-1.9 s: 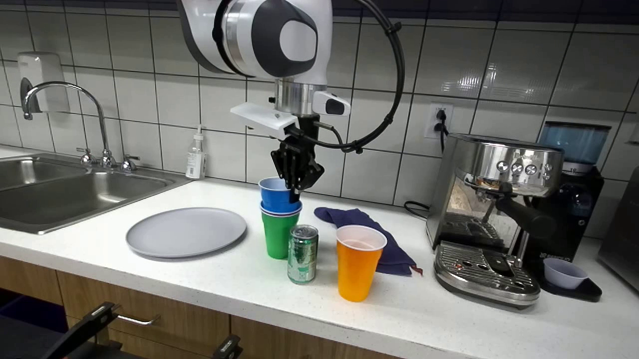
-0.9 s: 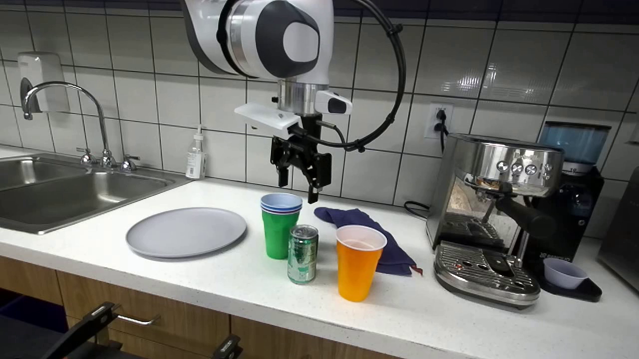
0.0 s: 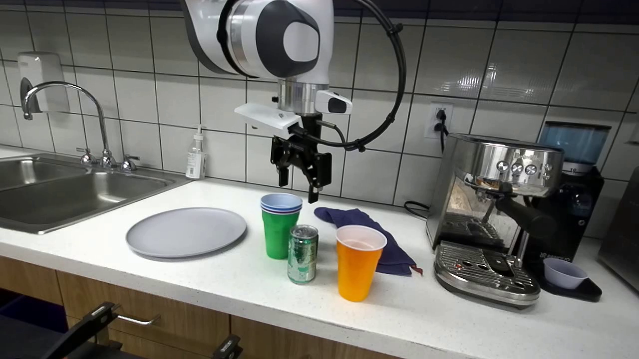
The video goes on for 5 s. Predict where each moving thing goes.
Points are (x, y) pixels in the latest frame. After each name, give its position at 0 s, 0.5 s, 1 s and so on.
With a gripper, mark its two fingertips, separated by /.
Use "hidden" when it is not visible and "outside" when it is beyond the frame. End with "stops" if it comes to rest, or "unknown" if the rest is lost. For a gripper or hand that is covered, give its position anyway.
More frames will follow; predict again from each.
gripper: (313, 202)/(283, 188) (313, 202)/(283, 188) (313, 202)/(283, 188) (320, 200)/(291, 186) (337, 199)/(305, 185) (351, 201)/(315, 188) (359, 212)/(323, 199) (362, 225)/(326, 211) (363, 236)/(326, 222) stops

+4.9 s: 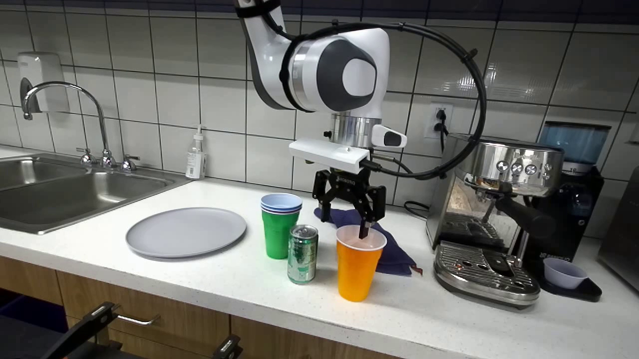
orange plastic cup: (358, 262) (358, 262) (358, 262) (360, 261) (363, 257) (364, 252) (365, 240) (367, 221) (364, 205) (351, 191) (343, 180)
gripper: (363, 238)/(326, 224) (362, 238)/(325, 224) (362, 240)/(325, 225) (354, 239)/(335, 232) (349, 234)/(347, 233) (352, 232)/(349, 231) (354, 218)/(352, 218) (354, 201)/(352, 200) (350, 185)/(347, 185) (336, 172)/(334, 171) (327, 161)/(324, 162)

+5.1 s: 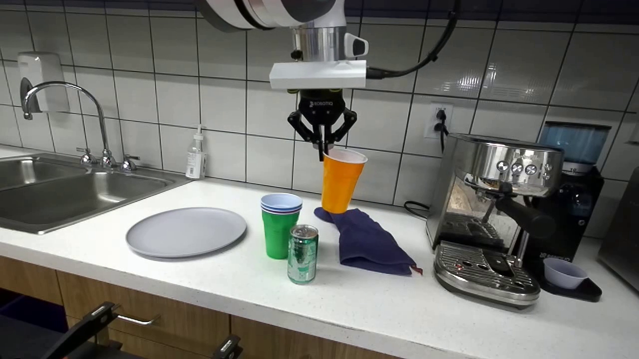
orange plastic cup: (341, 178) (328, 172) (316, 165) (304, 160) (293, 161) (287, 166) (283, 171) (285, 174) (287, 178) (286, 186) (286, 194)
gripper: (326, 160)/(323, 160) (313, 155)/(310, 155) (300, 145)/(297, 145) (290, 139)/(287, 139) (277, 139)/(274, 139) (270, 143)/(268, 143) (269, 150)/(266, 149) (271, 153)/(268, 153) (273, 157)/(271, 157) (274, 165)/(272, 165) (272, 174)/(270, 174)

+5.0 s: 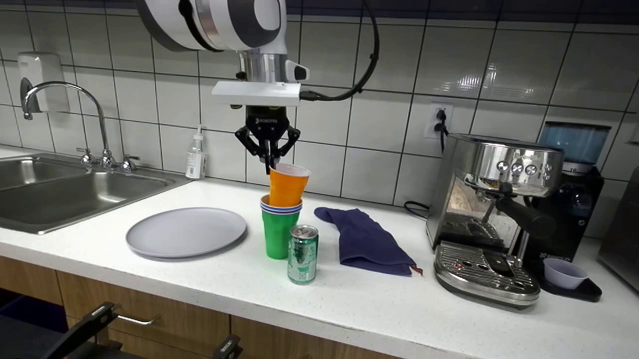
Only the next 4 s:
orange plastic cup: (286, 194) (284, 201) (284, 206) (282, 212) (281, 218) stops
gripper: (272, 174)/(270, 174) (269, 181)/(267, 181) (270, 187)/(268, 187) (268, 190)/(266, 190) (275, 189)/(258, 190) (285, 183)/(246, 183) (290, 168)/(250, 165) (293, 162)/(249, 157) (295, 157)/(246, 152)

